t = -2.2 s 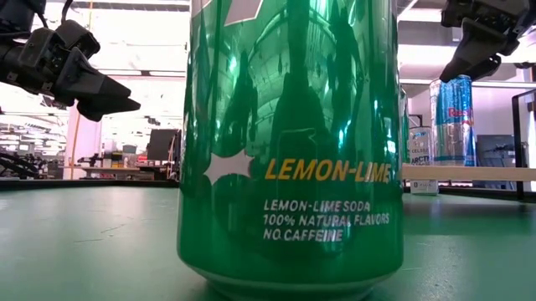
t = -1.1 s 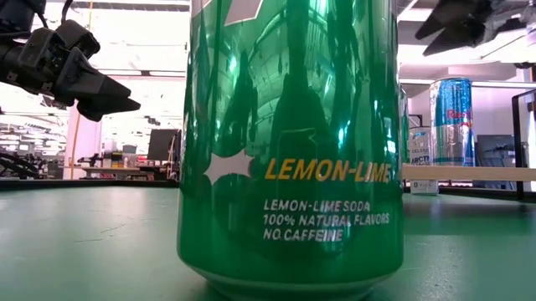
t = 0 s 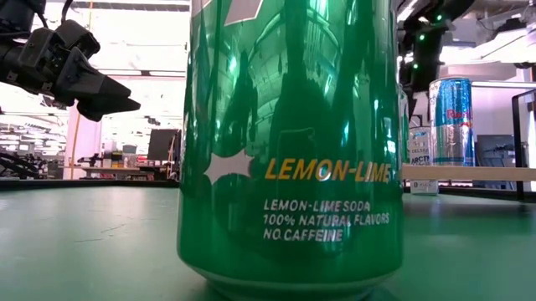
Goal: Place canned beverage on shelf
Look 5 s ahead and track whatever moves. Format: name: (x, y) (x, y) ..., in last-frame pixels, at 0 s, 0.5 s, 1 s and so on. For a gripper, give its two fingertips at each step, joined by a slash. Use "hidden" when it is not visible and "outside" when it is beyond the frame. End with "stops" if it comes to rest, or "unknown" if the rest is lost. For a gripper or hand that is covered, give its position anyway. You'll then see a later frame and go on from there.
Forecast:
white Celsius can: (423, 161) (423, 161) (423, 161) (419, 154) (419, 122) (475, 105) (499, 117) (508, 120) stops
robot's right gripper: (400, 120)/(423, 116) (399, 124)/(423, 123) (402, 127)/(423, 126) (398, 119)/(414, 119) (412, 81)/(426, 83) (459, 62)/(470, 67) (488, 75)/(498, 81) (494, 80)/(500, 85) (497, 78)/(504, 86) (498, 78)/(503, 86) (468, 37)/(469, 55)

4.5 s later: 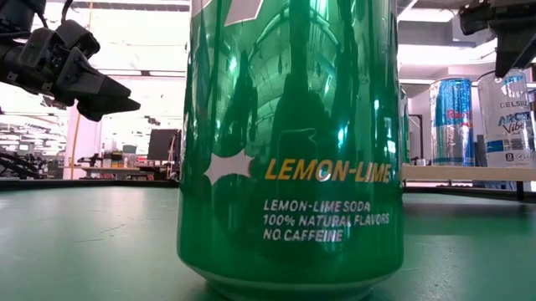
robot's left gripper: (139, 107)/(130, 96) (139, 107)/(130, 96) (139, 107)/(130, 96) (139, 107)/(130, 96) (139, 107)/(130, 96) (140, 106)/(132, 93) (144, 97)/(142, 73) (136, 30)/outside outside outside outside
robot's right gripper: (498, 78)/(503, 86) (468, 37)/(469, 55) (390, 18)/(390, 38) (320, 47)/(325, 64) outside/(327, 6) outside outside outside outside outside outside

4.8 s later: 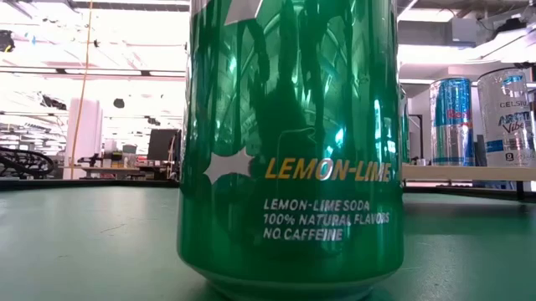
red soda can: hidden hidden hidden hidden hidden hidden hidden (107, 2) hidden hidden (389, 60)
robot's left gripper: outside outside outside outside outside outside outside outside outside outside (378, 17)/(346, 22)

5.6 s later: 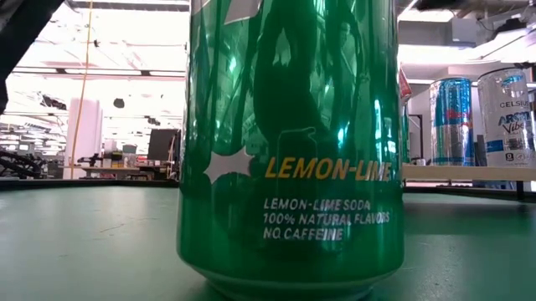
red soda can: (376, 71) (372, 73) (371, 73) (376, 68) (395, 43) (396, 43) (403, 63) (400, 64) (388, 75) hidden hidden
robot's left gripper: (368, 30)/(333, 36) (365, 33)/(333, 39) (365, 33)/(333, 39) (369, 27)/(336, 33) outside/(344, 6) outside/(346, 4) outside/(337, 7) outside outside outside outside
robot's right gripper: outside/(419, 14) (401, 14)/(382, 38) (377, 19)/(358, 48) (362, 19)/(346, 46) (368, 13)/(346, 41) outside/(344, 27) (369, 23)/(350, 43) (369, 14)/(352, 39) (368, 7)/(350, 36) (332, 58)/(331, 74) (333, 72)/(330, 87)

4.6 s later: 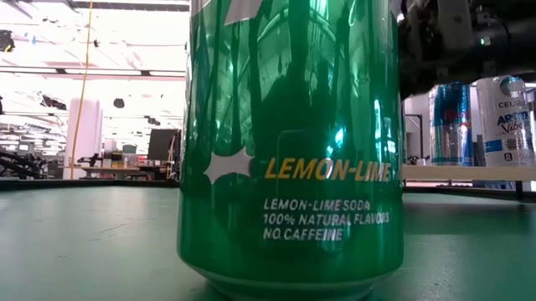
robot's left gripper: outside outside outside outside (189, 4)/outside (167, 56)/(163, 41) (161, 89)/(158, 74) (159, 103)/(155, 89) (143, 143)/(135, 141) stops
robot's right gripper: (331, 68)/(331, 82) (333, 70)/(330, 87) (338, 59)/(333, 77) (349, 4)/(342, 29) outside/(362, 27) (372, 5)/(372, 53) (367, 21)/(372, 53) (355, 49)/(365, 74) (349, 47)/(361, 73) (347, 58)/(356, 79) (350, 61)/(352, 74)

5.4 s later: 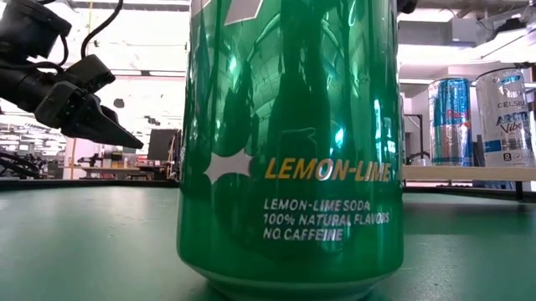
robot's right gripper: (348, 65)/(347, 79) (351, 67)/(348, 82) (364, 65)/(358, 84) (365, 46)/(355, 73) (353, 39)/(347, 69) (374, 54)/(363, 76) (397, 60)/(385, 72) (389, 65)/(389, 66) (382, 74)/(381, 75) (392, 77)/(391, 78) (370, 60)/(370, 61)

